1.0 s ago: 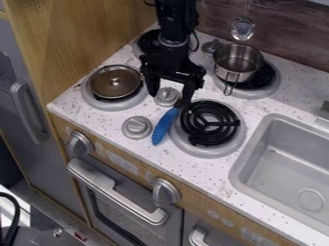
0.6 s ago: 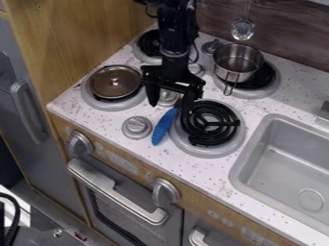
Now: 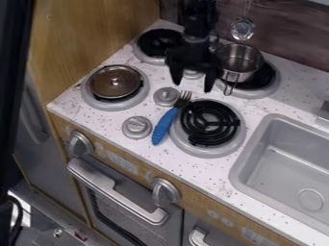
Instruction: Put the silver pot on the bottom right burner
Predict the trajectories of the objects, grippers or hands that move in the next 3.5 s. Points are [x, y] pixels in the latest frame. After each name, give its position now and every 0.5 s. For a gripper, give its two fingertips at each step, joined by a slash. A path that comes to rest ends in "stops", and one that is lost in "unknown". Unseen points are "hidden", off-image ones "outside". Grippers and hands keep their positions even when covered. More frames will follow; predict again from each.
silver pot: [238, 64] [238, 64] [238, 64] [236, 69] [234, 78] [231, 88] [227, 112] [222, 113]
black robot gripper: [177, 85]/[207, 92] [188, 68]/[217, 73] [197, 65]/[226, 69] [201, 72]/[226, 75] [200, 80]/[218, 81] [200, 87]/[210, 88] [193, 111]/[202, 111] [187, 114]/[197, 115]

